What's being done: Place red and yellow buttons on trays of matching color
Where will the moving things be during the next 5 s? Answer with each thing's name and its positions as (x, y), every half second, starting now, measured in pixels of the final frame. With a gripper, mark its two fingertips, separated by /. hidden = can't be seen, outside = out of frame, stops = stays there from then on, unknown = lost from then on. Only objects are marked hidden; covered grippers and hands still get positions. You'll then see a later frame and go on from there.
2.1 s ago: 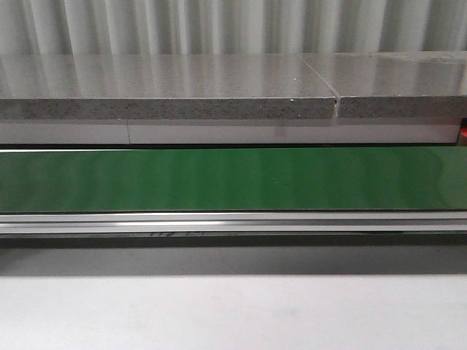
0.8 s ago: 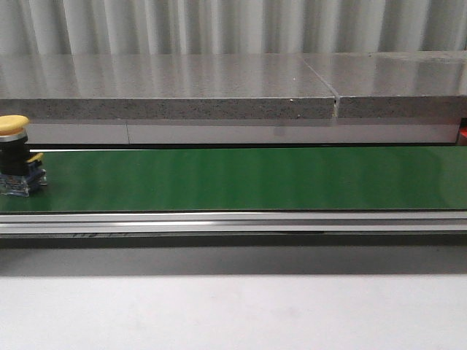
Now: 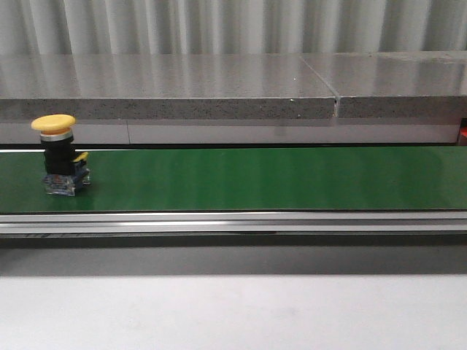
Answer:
yellow push button: (61, 155) (87, 155) (115, 155) (144, 154) (172, 154) (200, 154) (227, 153) (254, 153) (281, 153) (309, 152) (339, 152)
red push button: hidden hidden hidden hidden hidden (1, 160) (10, 153) (31, 151) (56, 151) (82, 150) (110, 150)

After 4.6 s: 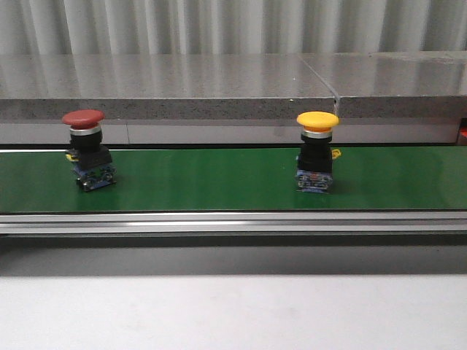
yellow push button: (317, 152) (346, 152) (369, 152) hidden hidden hidden hidden hidden hidden hidden hidden
red push button: (89, 150) (117, 150) (145, 149) (171, 149) (197, 149) (223, 149) (249, 148) (275, 148) (303, 148) (331, 147) (359, 147)

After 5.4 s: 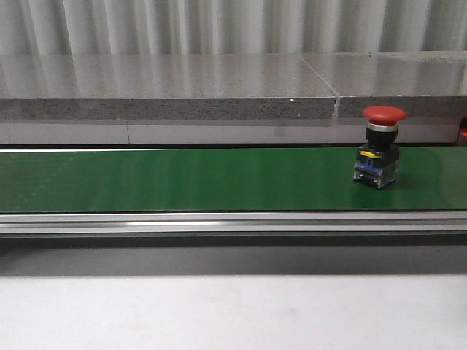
red push button: (379, 147) (406, 147) (428, 146) hidden hidden hidden hidden hidden hidden hidden hidden
black gripper: outside (410, 146)/(463, 131) (428, 148)/(452, 137) outside outside outside outside outside outside outside outside

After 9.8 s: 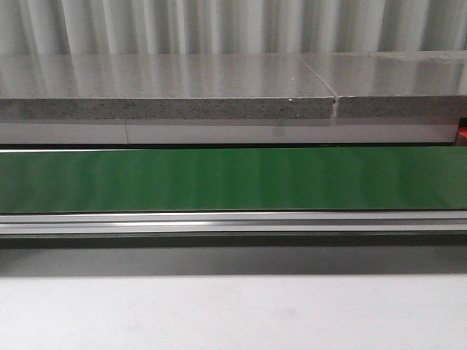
red push button: hidden hidden hidden hidden hidden hidden hidden hidden (1, 162) (6, 157) (24, 154)

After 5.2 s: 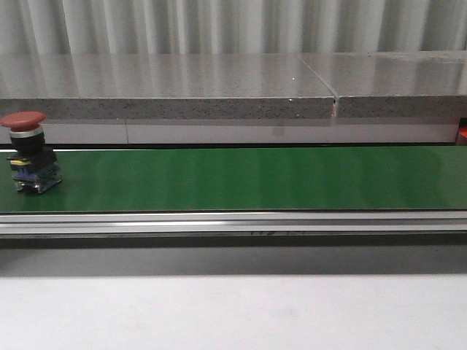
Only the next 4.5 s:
red push button: (31, 152) (60, 152) (90, 151) (118, 151) (143, 151) (169, 150) (197, 150) (224, 150) (251, 150) (279, 149)

